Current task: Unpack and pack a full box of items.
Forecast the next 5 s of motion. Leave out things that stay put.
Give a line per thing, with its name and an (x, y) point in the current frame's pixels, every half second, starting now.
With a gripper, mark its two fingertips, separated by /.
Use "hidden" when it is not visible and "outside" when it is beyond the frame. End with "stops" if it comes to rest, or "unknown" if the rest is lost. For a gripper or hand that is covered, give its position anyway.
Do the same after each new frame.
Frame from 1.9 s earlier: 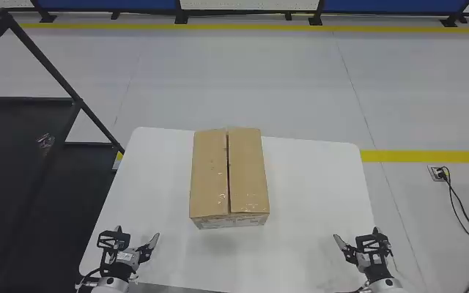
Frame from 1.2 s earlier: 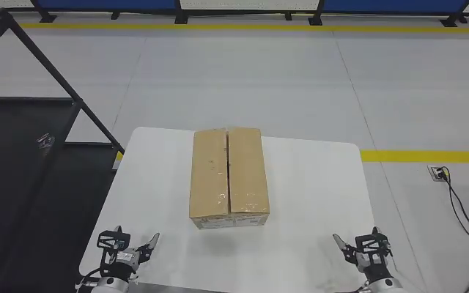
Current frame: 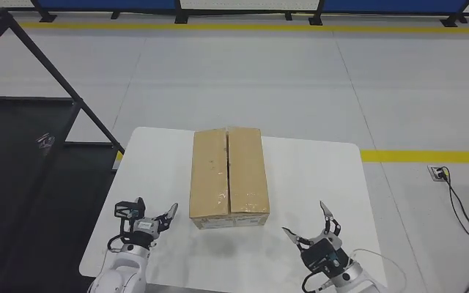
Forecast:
brown cardboard box: (229, 179) (230, 179) (232, 179) (234, 179) (235, 179) (238, 177) (241, 176) (242, 175) stops
robot's left gripper: (136, 200)/(178, 205) (157, 198)/(197, 210) (166, 200)/(205, 215) (175, 201)/(214, 218) (169, 202)/(209, 214) (180, 200)/(219, 215) (197, 199)/(234, 220) (211, 198)/(247, 222) (220, 199)/(255, 226) (147, 189)/(188, 198) (132, 188)/(175, 191)
robot's right gripper: (280, 231)/(323, 200) (277, 236)/(317, 204) (277, 240)/(316, 208) (278, 246)/(319, 215) (282, 249)/(324, 218) (281, 249)/(322, 217) (285, 251)/(325, 219) (288, 251)/(330, 221) (289, 251)/(331, 222) (279, 244)/(321, 215) (248, 245)/(286, 216)

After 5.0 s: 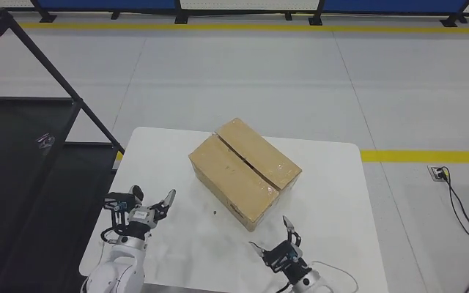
brown cardboard box: (244, 174) (244, 174) (245, 172) (247, 169) (248, 167) (248, 167) (248, 167) (248, 167) (248, 167) (252, 168) (254, 168)
robot's left gripper: (132, 188)/(175, 191) (127, 186)/(168, 181) (127, 186)/(168, 181) (125, 186)/(166, 182) (124, 186)/(166, 182) (119, 184)/(161, 177) (129, 173)/(169, 167) (146, 157)/(183, 159) (162, 150)/(198, 157) (173, 153)/(207, 165) (179, 158)/(212, 175)
robot's right gripper: (248, 245)/(286, 216) (241, 227)/(283, 209) (247, 219)/(289, 204) (260, 212)/(302, 201) (273, 209)/(317, 202) (281, 212)/(326, 204) (276, 225)/(321, 206) (271, 224)/(315, 201) (280, 230)/(324, 208) (278, 227)/(321, 204) (277, 223)/(320, 200)

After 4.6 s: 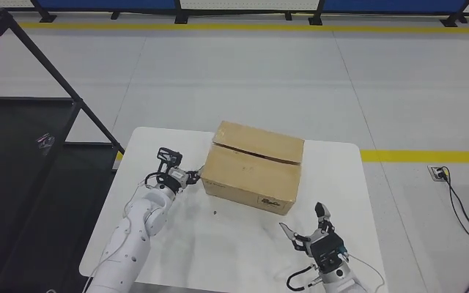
robot's left gripper: (175, 154)/(208, 167) (180, 160)/(212, 178) (185, 165)/(215, 187) (149, 154)/(183, 158) (153, 151)/(189, 157) (176, 147)/(209, 161) (181, 140)/(215, 153) (164, 135)/(201, 139) (148, 136)/(187, 135) (129, 149)/(168, 143) (125, 153)/(164, 147)
robot's right gripper: (278, 226)/(320, 203) (277, 222)/(319, 199) (276, 220)/(318, 196) (277, 219)/(319, 195) (280, 221)/(322, 198) (292, 229)/(337, 209) (295, 231)/(341, 211) (293, 228)/(338, 208) (289, 224)/(334, 202) (283, 219)/(327, 195) (279, 217)/(322, 191)

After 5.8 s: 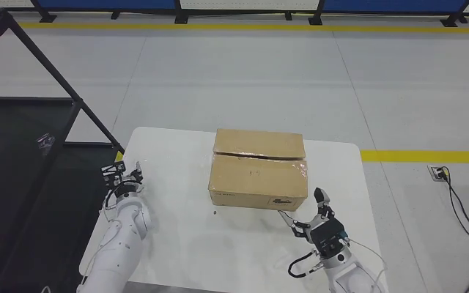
brown cardboard box: (258, 170) (258, 170) (258, 170) (258, 170) (258, 170) (258, 170) (258, 170) (258, 170) (256, 171) (250, 171) (244, 171)
robot's left gripper: (99, 173)/(140, 162) (88, 181)/(128, 165) (89, 154)/(131, 138) (100, 153)/(139, 141) (134, 148)/(167, 157) (144, 150)/(171, 162) (165, 157)/(182, 160) (164, 154)/(180, 157) (155, 151)/(171, 151) (153, 152)/(168, 152) (153, 153)/(166, 153)
robot's right gripper: (277, 213)/(319, 188) (276, 212)/(319, 186) (275, 211)/(318, 185) (287, 191)/(321, 170) (312, 172)/(322, 158) (319, 166)/(327, 156) (316, 154)/(316, 157) (315, 148)/(315, 155) (301, 154)/(303, 160) (292, 158)/(294, 162) (302, 160)/(300, 161)

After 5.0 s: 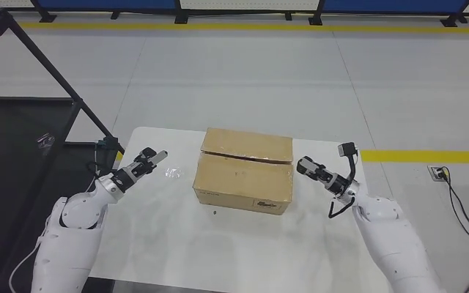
brown cardboard box: (244, 171) (244, 171) (243, 174) (241, 181) (241, 182) (241, 182) (241, 182) (241, 182) (242, 179) (243, 177) (243, 174)
robot's left gripper: (153, 153)/(166, 153) (154, 154)/(165, 154) (164, 163)/(175, 172) (169, 180)/(184, 196) (186, 189)/(185, 200) (194, 207)/(194, 210) (194, 207)/(196, 210) (195, 210)/(197, 213) (195, 212)/(196, 215) (194, 208)/(194, 211) (198, 211)/(201, 215)
robot's right gripper: (302, 160)/(300, 161) (300, 169)/(291, 168) (299, 206)/(284, 193) (286, 235)/(281, 212) (287, 230)/(281, 209) (304, 181)/(287, 179) (300, 168)/(285, 175) (286, 145)/(276, 166) (280, 113)/(275, 135) (275, 108)/(272, 129) (275, 90)/(274, 116)

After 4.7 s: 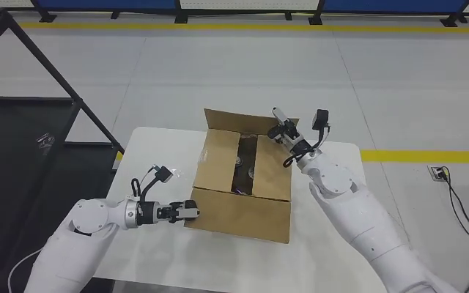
robot's left gripper: (196, 209)/(197, 212) (197, 211)/(199, 215) (196, 212)/(197, 217) (172, 183)/(167, 178) (183, 180)/(189, 172) (190, 184)/(196, 177) (193, 189)/(198, 184) (175, 180)/(176, 173) (175, 182)/(175, 179) (174, 186)/(196, 196) (171, 175)/(202, 181)
robot's right gripper: (276, 107)/(272, 130) (276, 88)/(277, 115) (280, 97)/(283, 124) (283, 95)/(284, 120) (289, 91)/(287, 114) (257, 105)/(259, 127) (238, 123)/(251, 141) (228, 137)/(243, 153) (226, 136)/(234, 156) (221, 120)/(221, 147) (207, 118)/(203, 145)

